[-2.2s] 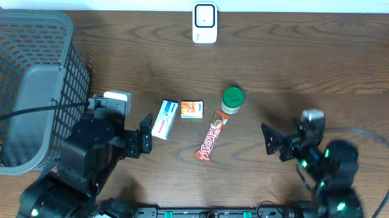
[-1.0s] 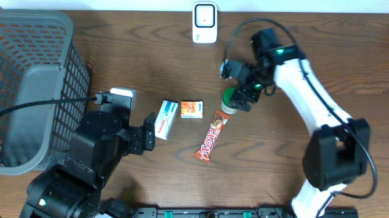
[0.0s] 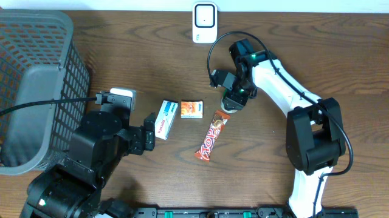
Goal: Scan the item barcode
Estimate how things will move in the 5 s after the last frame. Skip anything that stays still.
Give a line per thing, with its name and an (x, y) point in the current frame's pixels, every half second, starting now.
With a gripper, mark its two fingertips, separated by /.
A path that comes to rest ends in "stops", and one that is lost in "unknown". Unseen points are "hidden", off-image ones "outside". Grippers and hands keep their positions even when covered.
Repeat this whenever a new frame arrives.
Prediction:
robot's right gripper: (228, 107)/(233, 94) (226, 108)/(236, 95) (222, 101)/(237, 96) (215, 99)/(241, 96) (215, 99)/(241, 96) (218, 104)/(244, 101) (217, 110)/(243, 103) (217, 104)/(244, 99) (219, 104)/(241, 100) (220, 105)/(238, 102) (225, 108)/(243, 106)

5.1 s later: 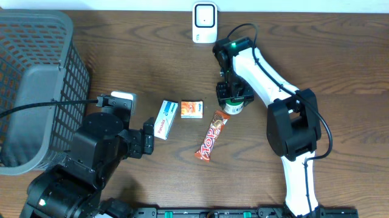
white jar with green lid: (234, 102) (227, 101) (220, 100) (210, 81) hidden (207, 17) (207, 11) (210, 39) (216, 61) stops
robot's right gripper: (225, 108)/(243, 105) (217, 114)/(235, 115) (208, 109)/(223, 110) (201, 66)/(216, 61) (203, 25)/(220, 21) (204, 22)/(220, 18) (202, 11)/(218, 8) (200, 9)/(219, 4) (202, 34)/(222, 28) (213, 51)/(241, 53) (211, 58)/(234, 70)

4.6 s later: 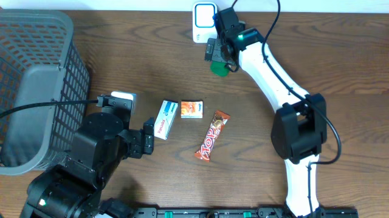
white jar with green lid: (220, 65) (217, 64) (217, 64) (222, 66) (245, 74) (296, 90) (348, 107) (379, 119) (378, 126) (377, 129) (376, 129)
robot's right gripper: (212, 53)/(239, 58) (210, 59)/(233, 71) (209, 55)/(231, 66) (215, 60)/(231, 63) (225, 71)/(242, 74) (284, 86)/(302, 93) (348, 97)/(361, 112) (366, 118)/(373, 136) (368, 115)/(368, 133) (376, 119)/(372, 144) (376, 115)/(370, 143)

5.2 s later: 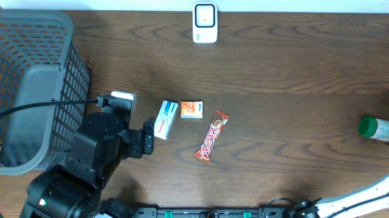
red candy bar: (212, 136) (212, 136) (212, 136) (212, 136) (212, 136) (211, 136) (213, 137) (210, 145) (198, 140) (194, 142) (194, 142)
robot's right gripper: outside/(386, 141) (336, 61)/(355, 88) (227, 84)/(255, 97) (210, 117)/(235, 127) (209, 120)/(232, 128) (204, 124)/(222, 128) (212, 128)/(221, 130) (207, 138)/(212, 138) (202, 131)/(205, 132) (205, 127)/(213, 130) (184, 135)/(208, 138)

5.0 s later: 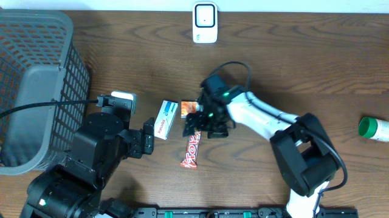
red candy bar: (194, 142) (194, 142) (194, 143) (201, 147) (196, 153) (211, 145) (220, 136) (216, 119) (216, 118) (193, 116) (188, 105)
small orange box: (191, 110) (191, 110) hidden (191, 110) (184, 113) (179, 114) (179, 114) (179, 114) (179, 114) (179, 114) (178, 111)
robot's right gripper: (184, 135)/(208, 138) (184, 128)/(206, 133) (188, 129)/(204, 131) (200, 135)/(205, 135) (190, 142)/(194, 142) (205, 133)/(207, 135) (219, 124)/(219, 124) (215, 106)/(214, 105) (215, 105)/(214, 103) (190, 104)/(189, 104) (184, 101)/(181, 96)

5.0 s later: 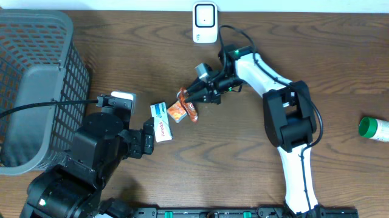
red candy bar: (188, 105) (187, 109) (188, 111) (198, 104) (198, 104) hidden hidden (196, 103) stops
robot's left gripper: (115, 116)/(151, 121) (115, 116)/(151, 121) (115, 116)/(151, 121) (115, 116)/(151, 121) (115, 116)/(151, 121) (115, 116)/(151, 121) (107, 108)/(144, 111) (55, 126)/(97, 116) (56, 128)/(97, 119) (56, 130)/(97, 121) (56, 132)/(97, 122)
robot's right gripper: (184, 101)/(181, 96) (184, 111)/(175, 92) (189, 102)/(187, 102) (195, 112)/(208, 99) (195, 104)/(216, 89) (177, 106)/(205, 95) (178, 109)/(206, 99) (174, 110)/(201, 98) (171, 119)/(195, 106) (173, 116)/(193, 106) (177, 113)/(192, 106)

